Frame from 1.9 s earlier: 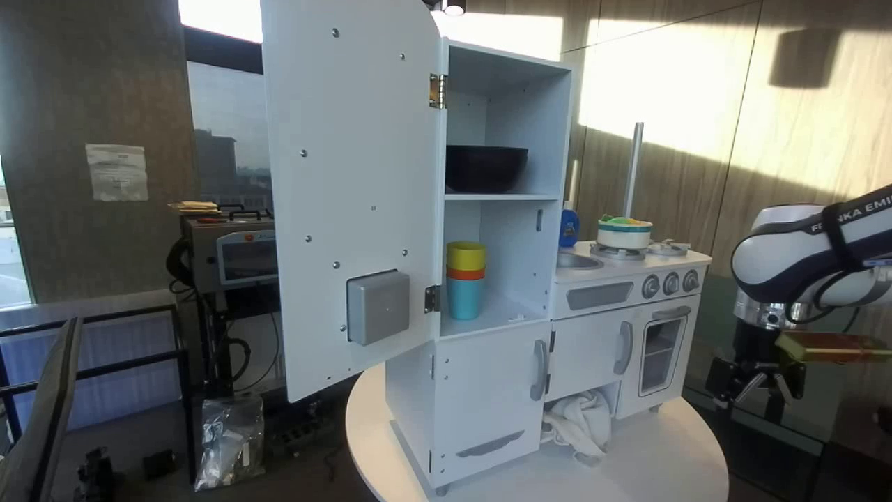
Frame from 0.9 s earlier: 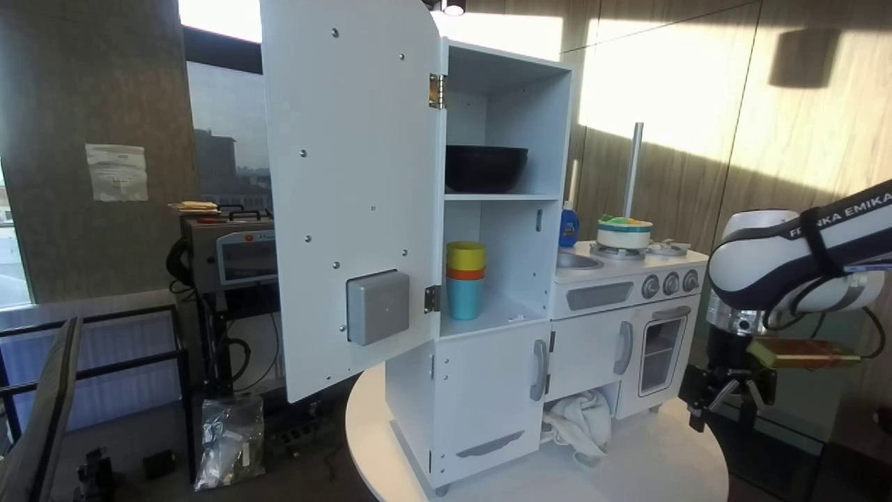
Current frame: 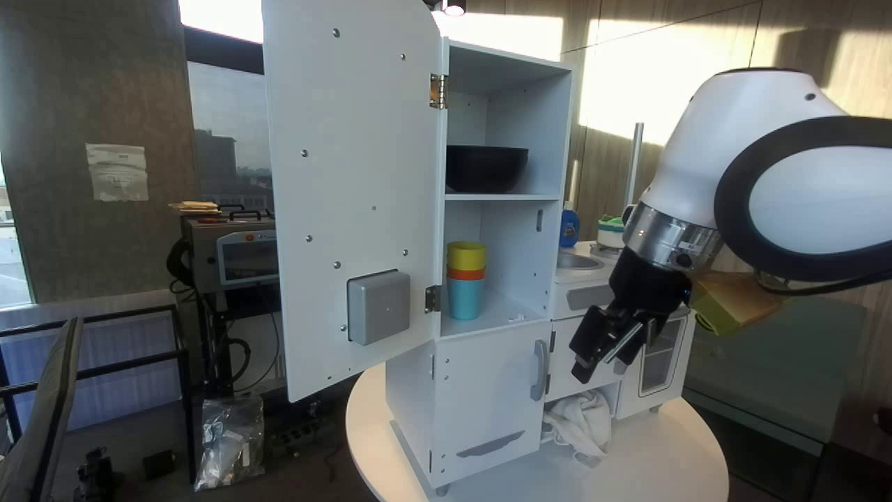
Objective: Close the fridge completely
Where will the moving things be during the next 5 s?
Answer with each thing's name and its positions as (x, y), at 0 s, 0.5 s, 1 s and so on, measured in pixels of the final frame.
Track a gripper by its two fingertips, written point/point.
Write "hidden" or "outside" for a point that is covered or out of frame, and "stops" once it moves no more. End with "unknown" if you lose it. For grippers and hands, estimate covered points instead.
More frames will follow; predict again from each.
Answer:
gripper: (626, 360)/(585, 378) (550, 308)/(510, 332) (489, 288)/(447, 317) (480, 304)/(438, 341) (372, 318)/(292, 389) (296, 337)/(226, 388) (216, 297)/(133, 334) (202, 286)/(126, 329) (213, 274)/(156, 339) (261, 271)/(236, 349) (275, 265)/(256, 341)

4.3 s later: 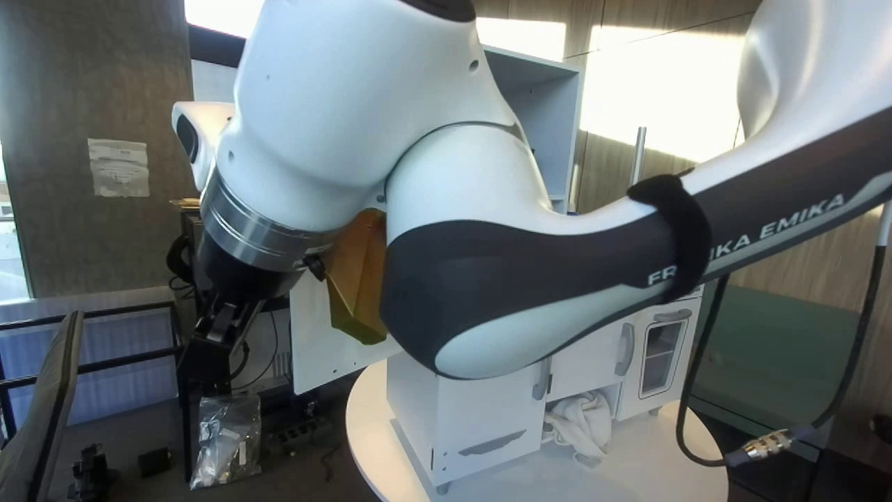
white toy fridge door: (365, 190) (366, 190) (366, 190) (367, 190) (371, 190) hidden hidden (501, 197) (528, 192) (522, 186) (516, 180)
gripper: (239, 283)/(202, 359) (279, 261)/(260, 336) (260, 272)/(239, 351) (271, 218)/(255, 291) (315, 219)/(297, 297) (371, 228)/(346, 309) (433, 207)/(401, 280) (486, 210)/(444, 277) (545, 194)/(499, 248) (570, 210)/(522, 253) (547, 204)/(501, 238)

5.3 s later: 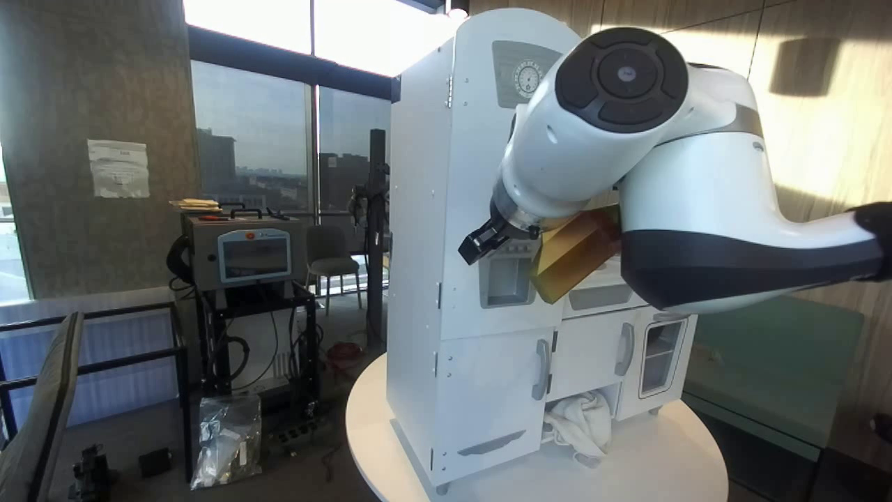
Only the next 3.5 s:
gripper: (523, 216)/(479, 249) (513, 246)/(468, 277) (514, 264)/(469, 294) (559, 237)/(511, 260) (617, 210)/(566, 229) (634, 222)/(584, 241) (613, 221)/(564, 240) (576, 212)/(533, 231)

